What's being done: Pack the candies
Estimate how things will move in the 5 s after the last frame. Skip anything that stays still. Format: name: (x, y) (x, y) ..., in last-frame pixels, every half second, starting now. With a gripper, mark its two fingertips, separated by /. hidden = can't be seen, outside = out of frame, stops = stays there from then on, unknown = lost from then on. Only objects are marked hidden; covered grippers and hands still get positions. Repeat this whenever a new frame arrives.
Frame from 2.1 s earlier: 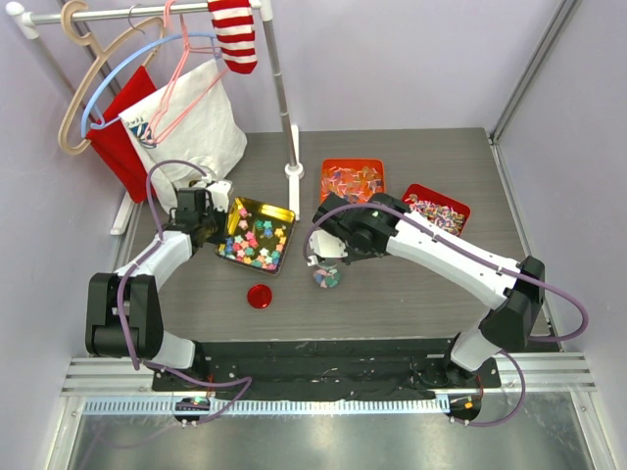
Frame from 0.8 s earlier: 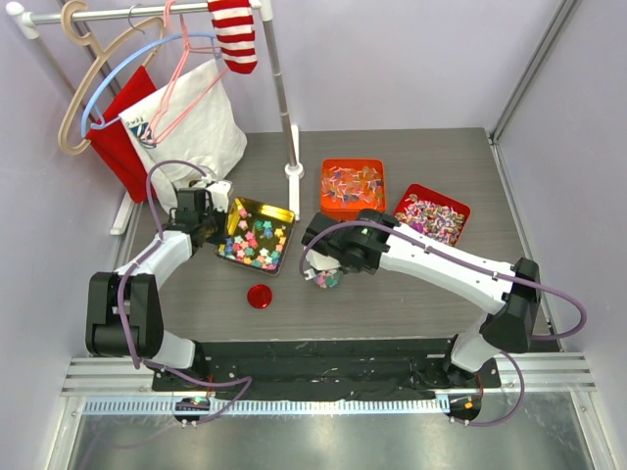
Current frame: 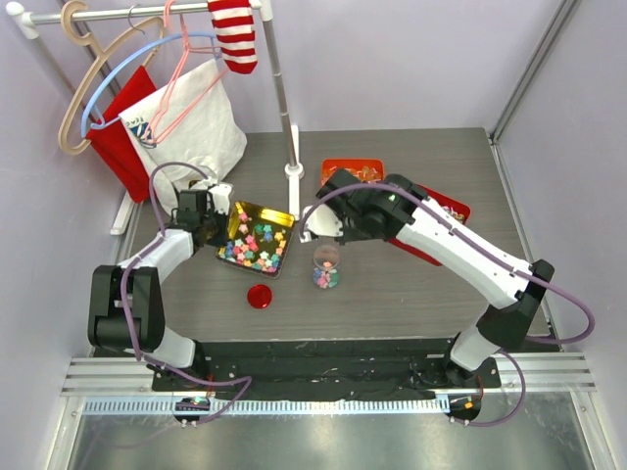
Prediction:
purple plastic scoop: hidden (327, 215) hidden hidden (311, 220) (313, 214) hidden hidden hidden hidden hidden
robot's right gripper: (374, 226)/(373, 216) (353, 223)/(353, 213) (345, 200)/(346, 191) (353, 206)/(354, 198) (336, 219)/(336, 210) (325, 214)/(325, 205) (322, 205)/(323, 196) (335, 193)/(336, 183) (313, 206)/(312, 196) (302, 222)/(299, 213) (293, 223)/(289, 215)

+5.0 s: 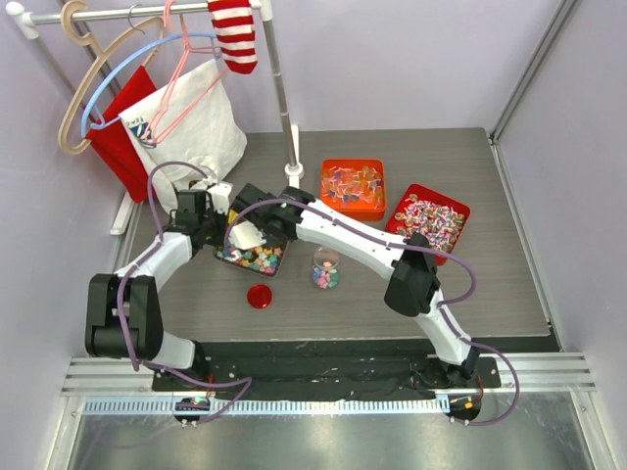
purple plastic scoop: hidden hidden hidden hidden hidden hidden (260, 249) (254, 243) (260, 236) (274, 230) (284, 225)
robot's right gripper: (293, 223)/(289, 215) (289, 233)/(284, 226) (283, 244)/(280, 236) (270, 250)/(268, 242) (265, 254)/(264, 246) (262, 257)/(262, 248) (259, 254)/(261, 246) (258, 245)/(261, 237) (265, 242)/(269, 235) (287, 230)/(291, 223) (290, 228)/(293, 220)

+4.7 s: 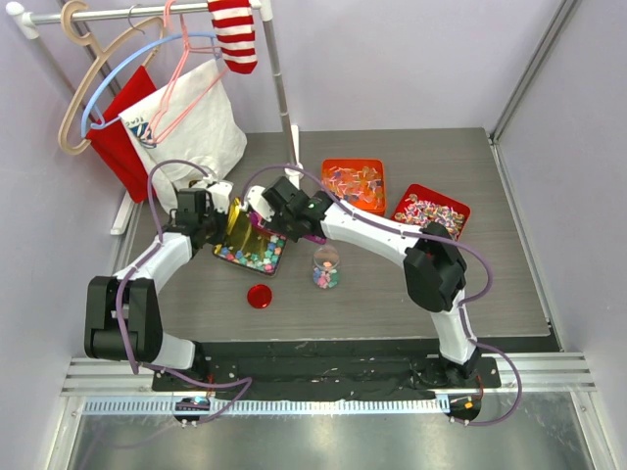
purple plastic scoop: (280, 228) (286, 223) (314, 220) (343, 239) (364, 249) (369, 248) (365, 246) (359, 244) (357, 241) (355, 227) (346, 225)
robot's right gripper: (289, 231)/(293, 224) (293, 226)/(296, 218) (321, 224)/(322, 216) (354, 245)/(355, 236) (378, 254)/(377, 245) (382, 250)/(382, 241) (379, 248)/(378, 239) (381, 244)/(379, 235) (380, 241)/(378, 232) (375, 228)/(375, 219) (361, 231)/(361, 221)

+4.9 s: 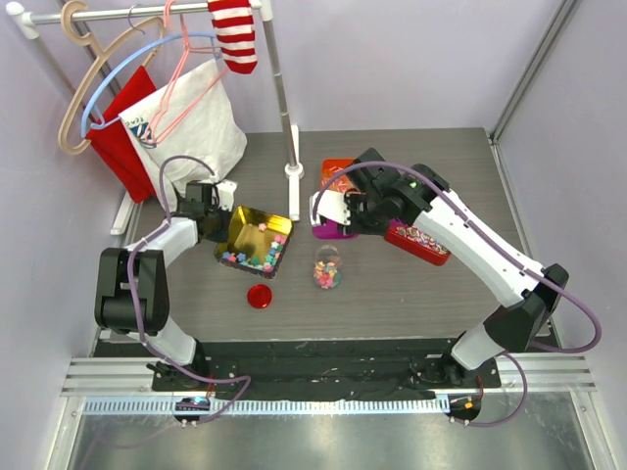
purple plastic scoop: (350, 227) (327, 214) (305, 201) (303, 202) (301, 203) (303, 204) (308, 208) stops
robot's left gripper: (225, 235)/(227, 236) (222, 207)/(244, 215) (263, 193)/(276, 200) (281, 198)/(287, 199) (291, 199)/(294, 200) (295, 202)/(295, 202) (300, 205)/(300, 205) stops
robot's right gripper: (365, 230)/(364, 220) (346, 225)/(348, 216) (330, 212)/(334, 203) (328, 211)/(332, 202) (321, 216)/(324, 207) (322, 218)/(326, 209) (327, 220)/(331, 210) stops

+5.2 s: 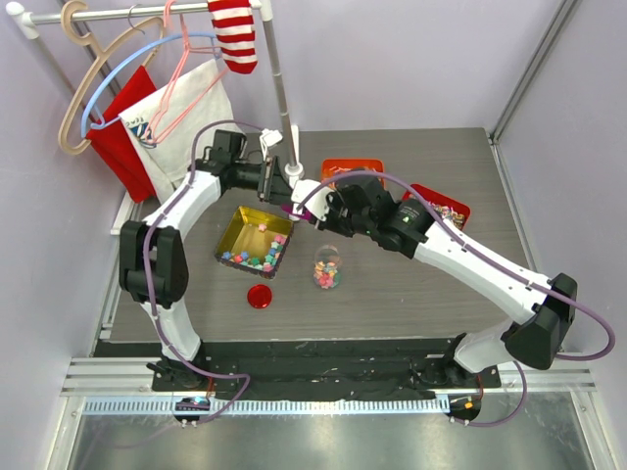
gold candy tin: (254, 242) (254, 242) (254, 242) (252, 241) (250, 241) (251, 241) (255, 242) (265, 239) (265, 221) (264, 205) (270, 208)
purple plastic scoop: (310, 211) (309, 206) (311, 205) (308, 205) (305, 205) (301, 207) (295, 209) (292, 203) (294, 195) (300, 186) hidden
robot's left gripper: (302, 204)/(302, 203) (256, 186)/(266, 188) (232, 228)/(249, 231) (227, 236)/(244, 240) (214, 221)/(234, 228) (217, 237)/(230, 241) (227, 240)/(228, 240) (240, 238)/(240, 238) (241, 222)/(242, 222) (242, 207)/(243, 207) (248, 216)/(248, 216)
robot's right gripper: (328, 219)/(331, 210) (334, 220)/(336, 211) (332, 209)/(335, 200) (329, 213)/(331, 203) (324, 211)/(327, 202) (321, 214)/(324, 205) (313, 215)/(316, 205) (309, 205)/(311, 195) (308, 199)/(311, 189) (317, 188)/(320, 178) (335, 187)/(337, 177)

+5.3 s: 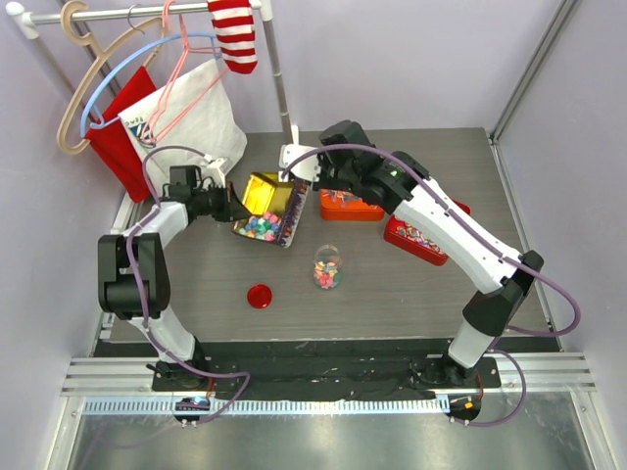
gold candy tin: (271, 210) (269, 210) (267, 211) (264, 211) (260, 212) (260, 217) (266, 225) (266, 223) (261, 224) stops
robot's left gripper: (251, 214)/(251, 214) (258, 221)/(258, 221) (247, 217)/(247, 217) (246, 215)/(247, 215) (242, 217)/(243, 217) (231, 220)/(231, 220) (243, 224)/(244, 224) (240, 219)/(241, 219) (234, 221)/(235, 222) (233, 224)/(233, 224) (230, 225)/(230, 225)
robot's right gripper: (335, 172)/(337, 162) (337, 165)/(339, 154) (353, 190)/(353, 181) (338, 191)/(339, 181) (339, 187)/(340, 177) (320, 182)/(320, 171) (298, 217)/(295, 208) (303, 233)/(299, 225) (294, 238)/(290, 230) (291, 245)/(289, 236) (282, 251)/(281, 242)

